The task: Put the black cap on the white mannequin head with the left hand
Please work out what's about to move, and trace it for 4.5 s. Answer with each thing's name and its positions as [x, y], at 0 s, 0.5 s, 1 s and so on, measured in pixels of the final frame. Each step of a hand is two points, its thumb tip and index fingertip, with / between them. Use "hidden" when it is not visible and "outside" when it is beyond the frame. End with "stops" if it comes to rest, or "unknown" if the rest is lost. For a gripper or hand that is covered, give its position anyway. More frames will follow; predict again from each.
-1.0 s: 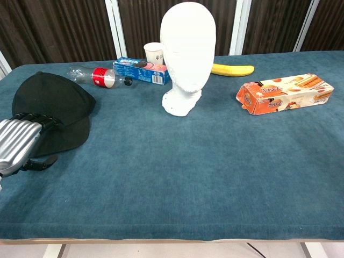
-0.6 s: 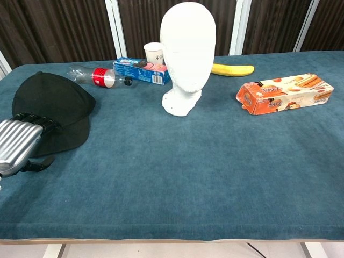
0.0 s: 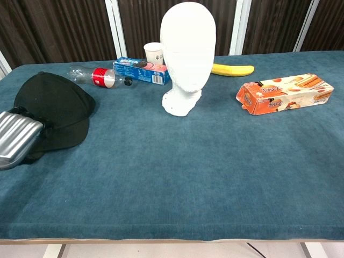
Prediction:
black baseball cap: [53, 110] [45, 83] [33, 18] [74, 0] [141, 0] [179, 1] [189, 11] [187, 30] [186, 40] [186, 40]
left five-fingered robot hand: [44, 148]/[47, 135] [33, 101]/[35, 95] outside outside outside outside [174, 29]/[202, 0] [153, 57]/[190, 0] [103, 72]/[124, 0] outside

